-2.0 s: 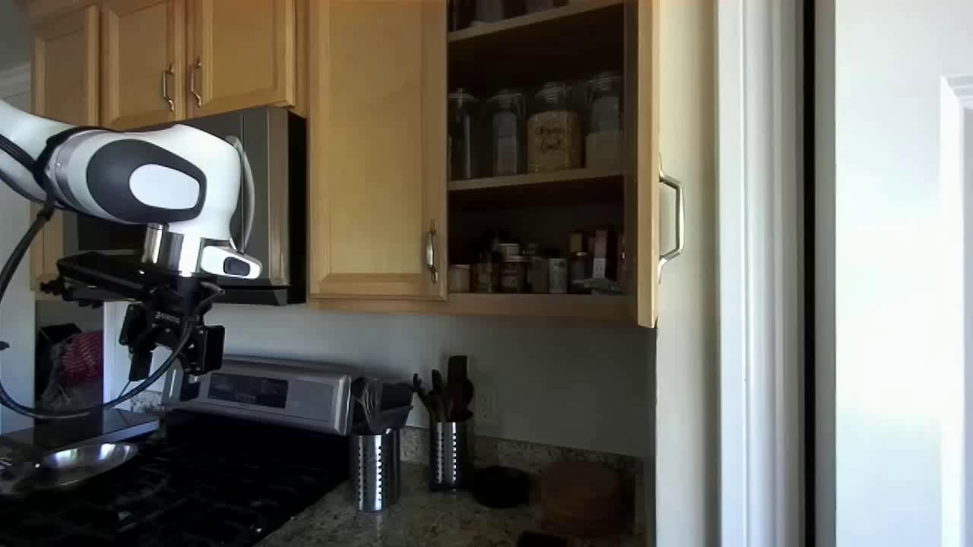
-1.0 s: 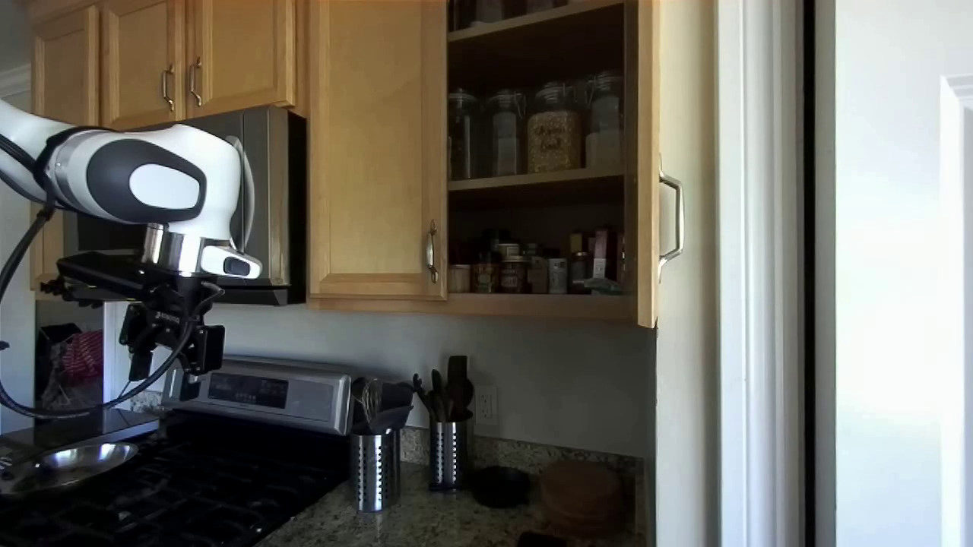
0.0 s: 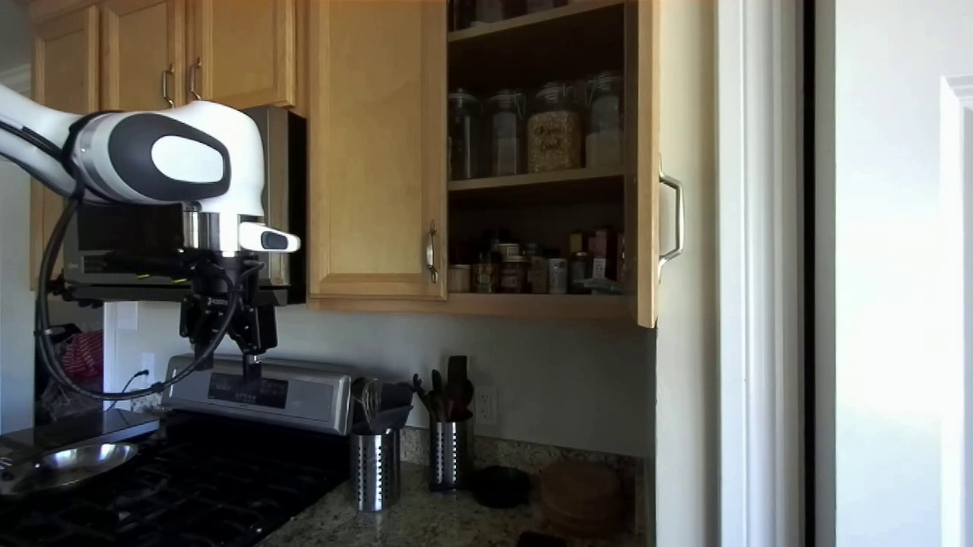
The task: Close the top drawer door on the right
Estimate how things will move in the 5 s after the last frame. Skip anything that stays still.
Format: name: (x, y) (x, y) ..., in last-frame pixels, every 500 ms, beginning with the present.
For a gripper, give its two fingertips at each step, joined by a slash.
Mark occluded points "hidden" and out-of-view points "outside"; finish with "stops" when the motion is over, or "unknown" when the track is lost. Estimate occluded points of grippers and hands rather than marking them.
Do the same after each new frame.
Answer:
gripper: (250, 379)/(206, 368) (280, 364)/(237, 358) (284, 363)/(241, 357) (366, 346)/(325, 350) (429, 323)/(387, 338) (447, 318)/(408, 337) (478, 310)/(437, 329) (558, 291)/(510, 311) (641, 272)/(581, 297) (645, 305)/(581, 306) (685, 248)/(608, 256)

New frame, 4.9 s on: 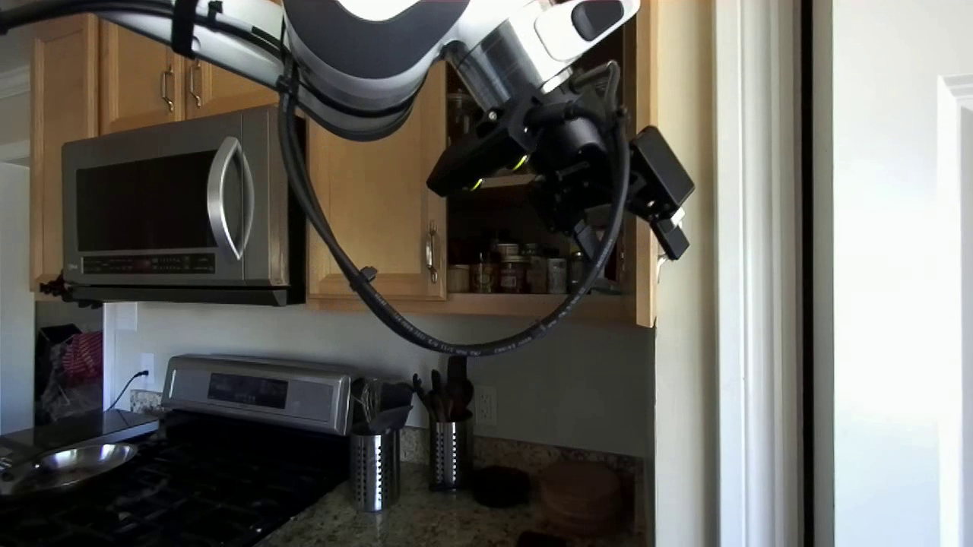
wooden cabinet door with metal handle: (648, 160) (648, 160) (638, 160) (605, 157) (554, 154) (544, 153) (546, 153) (554, 154) (561, 154) (568, 155) (555, 154)
gripper: (679, 255)/(603, 262) (677, 255)/(601, 249) (652, 265)/(581, 251) (609, 280)/(539, 264) (488, 285)/(428, 268) (457, 290)/(396, 273) (504, 313)/(440, 295) (522, 305)/(457, 289) (551, 301)/(497, 292) (535, 274)/(481, 259) (497, 271)/(466, 260)

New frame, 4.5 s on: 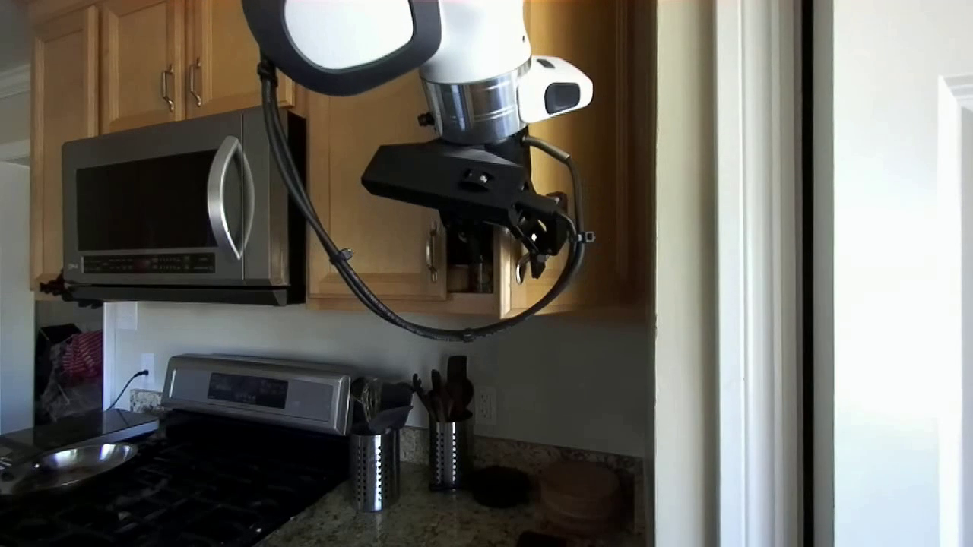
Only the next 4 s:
wooden cabinet door with metal handle: (569, 155) (556, 154) (544, 153) (534, 152) stops
gripper: (538, 276)/(481, 260) (498, 271)/(467, 260) (482, 270)/(446, 257) (435, 242)/(378, 230) (441, 257)/(379, 254) (496, 356)/(426, 366) (504, 420)/(427, 439) (444, 425)/(365, 436) (417, 412)/(341, 417)

